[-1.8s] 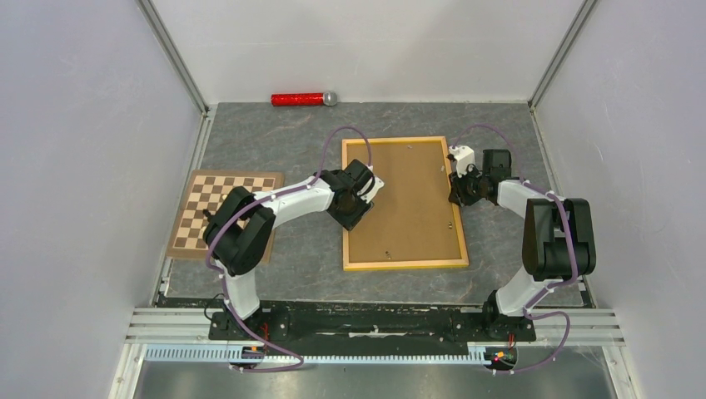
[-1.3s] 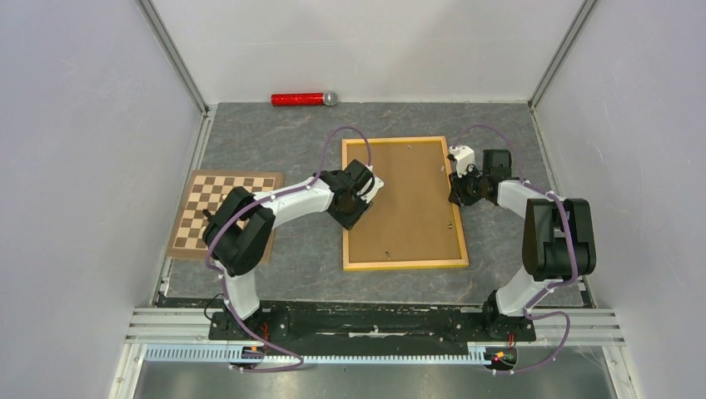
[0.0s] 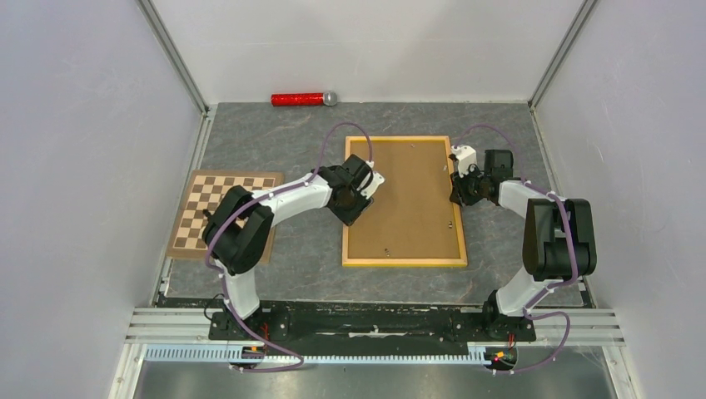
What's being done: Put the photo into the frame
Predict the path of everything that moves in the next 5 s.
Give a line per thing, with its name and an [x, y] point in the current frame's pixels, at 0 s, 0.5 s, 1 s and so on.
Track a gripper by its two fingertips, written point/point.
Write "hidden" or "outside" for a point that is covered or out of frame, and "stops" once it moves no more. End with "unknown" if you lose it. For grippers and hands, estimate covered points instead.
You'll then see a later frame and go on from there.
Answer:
robot's left gripper: [343, 214]/[352, 223] [344, 209]/[356, 220] [345, 211]/[357, 221] [335, 197]/[352, 210] [335, 182]/[355, 189] [341, 178]/[362, 181] [338, 176]/[358, 176] [339, 176]/[359, 175] stops

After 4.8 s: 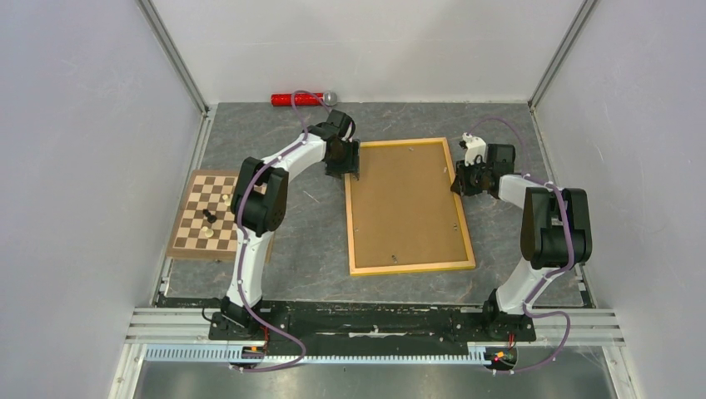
wooden picture frame: [404, 205] [404, 205] [404, 205] [404, 205] [404, 205] [404, 205] [405, 206] [406, 211] [405, 219] [395, 222] [393, 223]
robot's left gripper: [342, 177]/[359, 176] [346, 178]/[361, 178] [346, 178]/[360, 178] [346, 178]/[356, 179] [345, 178]/[353, 179] [345, 177]/[351, 179] [337, 180]/[355, 184] [342, 197]/[354, 199] [347, 205]/[353, 205] [337, 204]/[342, 204] [335, 205]/[340, 205]
robot's right gripper: [452, 188]/[457, 187] [453, 188]/[457, 187] [453, 188]/[457, 187] [454, 188]/[458, 187] [454, 188]/[458, 187] [454, 188]/[458, 187] [454, 188]/[458, 187] [456, 195]/[460, 194] [456, 201]/[460, 200] [445, 197]/[460, 195] [438, 184]/[452, 183]

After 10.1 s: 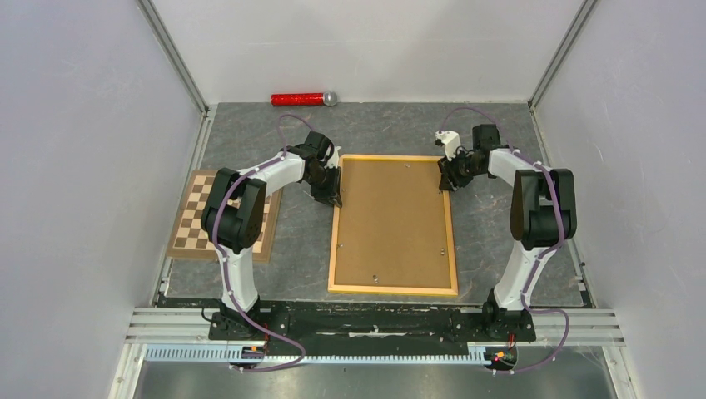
robot's right gripper: [441, 188]/[447, 182] [442, 186]/[447, 180] [437, 184]/[449, 177] [438, 183]/[452, 179] [443, 222]/[457, 212] [437, 247]/[451, 234] [435, 247]/[448, 234] [436, 248]/[448, 235] [440, 247]/[450, 236] stops

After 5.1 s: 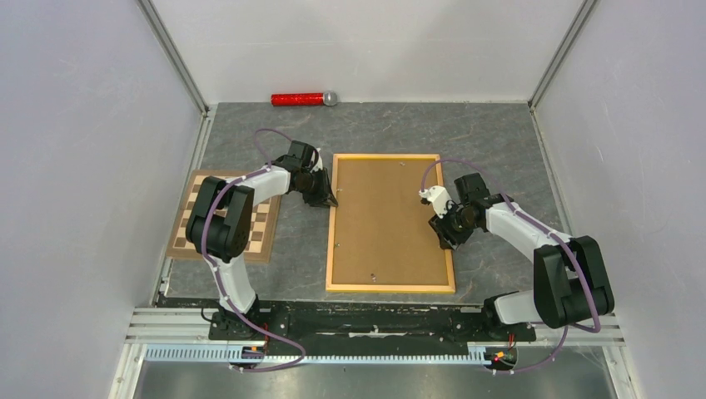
robot's left gripper: [331, 205]/[336, 204] [331, 205]/[336, 204] [327, 202]/[337, 200] [326, 202]/[337, 200] [328, 204]/[337, 202] [332, 204]/[336, 204] [332, 187]/[335, 189] [337, 175]/[339, 178] [358, 175]/[358, 176] [364, 168]/[365, 173] [355, 161]/[364, 176]
robot's right gripper: [441, 246]/[448, 237] [435, 227]/[450, 213] [436, 204]/[453, 192] [414, 159]/[432, 146] [399, 160]/[414, 146] [400, 162]/[415, 148] [420, 159]/[437, 146] [424, 174]/[440, 163] [431, 189]/[447, 178] [437, 185]/[453, 176] [437, 175]/[453, 166]

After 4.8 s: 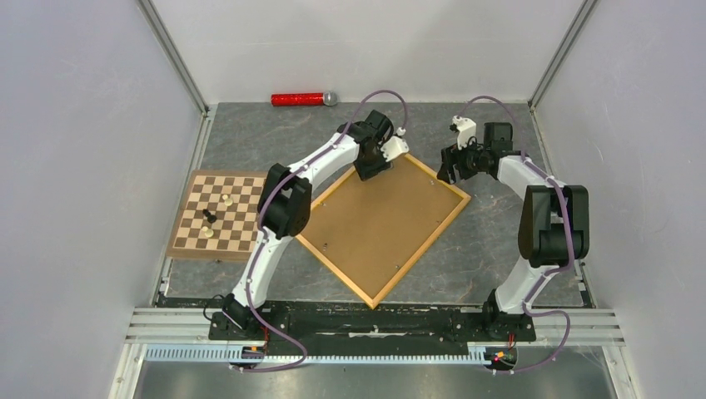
robot's left gripper: [359, 164]/[366, 178] [340, 162]/[351, 173] [345, 171]/[353, 179] [348, 174]/[350, 176] [359, 171]/[359, 171] [374, 169]/[374, 169] stops
robot's right gripper: [438, 176]/[454, 167] [437, 171]/[453, 162] [438, 171]/[454, 162] [439, 172]/[455, 164] [440, 178]/[456, 170] [441, 214]/[455, 204] [441, 214]/[455, 206] [443, 210]/[456, 203] [442, 210]/[455, 203] [444, 210]/[456, 204] [448, 212]/[457, 205]

